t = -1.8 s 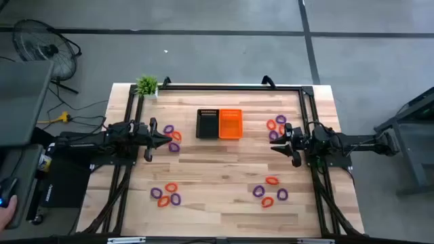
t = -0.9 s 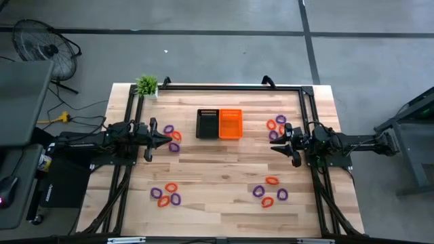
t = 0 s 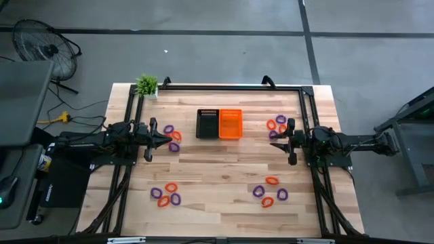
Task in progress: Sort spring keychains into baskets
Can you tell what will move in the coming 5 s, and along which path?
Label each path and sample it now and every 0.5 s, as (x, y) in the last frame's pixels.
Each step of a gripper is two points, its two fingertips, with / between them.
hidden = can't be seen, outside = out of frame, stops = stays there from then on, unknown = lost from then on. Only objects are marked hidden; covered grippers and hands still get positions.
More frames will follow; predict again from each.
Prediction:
robot's right gripper: (270, 143)/(270, 138) (270, 143)/(270, 138) (282, 114)/(285, 110) (287, 107)/(291, 104) (278, 111)/(282, 109) (273, 118)/(277, 116) (270, 123)/(274, 121) (267, 126)/(271, 124) (267, 129)/(271, 127) (269, 128)/(269, 128) (266, 124)/(266, 124)

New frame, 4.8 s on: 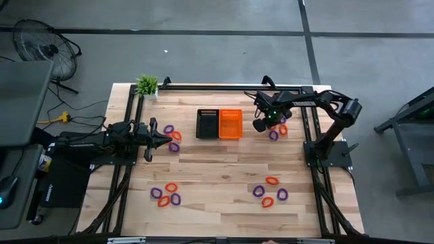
orange spring keychain: (272, 125) hidden hidden hidden hidden (233, 124) stops
robot's right gripper: (268, 126)/(268, 126) (262, 121)/(262, 121) (246, 111)/(246, 110) (232, 116)/(232, 116) (235, 122)/(235, 121) (235, 122)/(237, 117) (256, 122)/(262, 117) (272, 128)/(279, 126) (275, 130)/(282, 129) stops

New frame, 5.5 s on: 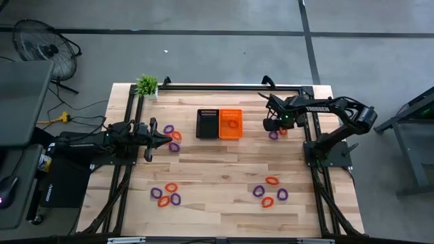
orange spring keychain: (283, 129) (282, 129) (275, 125) hidden hidden hidden hidden (232, 130) stops
robot's right gripper: (277, 130)/(282, 130) (279, 130)/(280, 130) (273, 127)/(274, 127) (255, 117)/(256, 117) (236, 118)/(237, 117) (232, 125)/(233, 124) (232, 126)/(233, 122) (239, 117)/(241, 113) (255, 118)/(259, 114) (269, 134)/(274, 132) (268, 138)/(273, 136)

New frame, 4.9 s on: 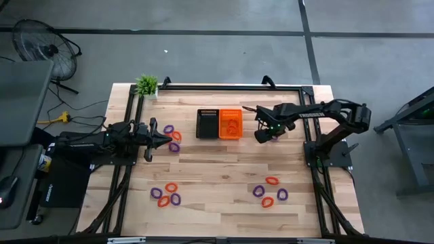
purple spring keychain: (273, 136) (273, 136) (273, 136) (273, 136) hidden hidden hidden hidden (208, 125) stops
robot's right gripper: (268, 138)/(273, 136) (269, 139)/(273, 136) (270, 141)/(272, 139) (270, 139)/(270, 139) (251, 123)/(251, 123) (225, 116)/(225, 116) (212, 121)/(212, 121) (209, 122)/(209, 120) (214, 121)/(215, 117) (227, 115)/(229, 110) (236, 115)/(239, 111)

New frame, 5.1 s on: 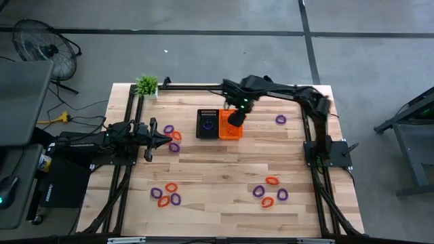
purple spring keychain: (281, 119) (281, 119) (281, 119) (281, 119) (280, 119) (279, 119) (271, 116) hidden hidden hidden hidden
robot's right gripper: (241, 118)/(244, 114) (266, 128)/(270, 124) (274, 121)/(279, 119) (275, 121)/(279, 119) (273, 123)/(277, 121) (274, 123)/(275, 123) (269, 120)/(270, 120) (245, 111)/(246, 111) (216, 117)/(216, 117) (210, 125)/(210, 124) (210, 126)/(210, 123)

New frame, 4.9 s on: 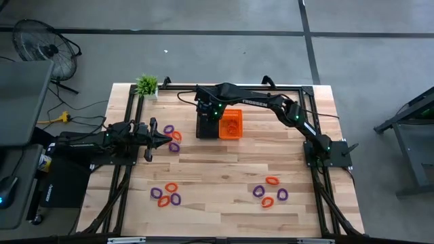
orange spring keychain: (272, 180) (272, 180) (272, 180) (272, 180) (272, 180) (272, 180) (270, 181) (269, 182) (269, 182) hidden (253, 165)
robot's right gripper: (210, 126)/(210, 123) (215, 125)/(216, 122) (231, 130)/(232, 126) (258, 154)/(259, 151) (274, 172)/(275, 168) (276, 179)/(276, 175) (274, 182)/(273, 178) (268, 182)/(268, 178) (268, 179)/(268, 177) (266, 176)/(266, 176) (251, 163)/(251, 163)

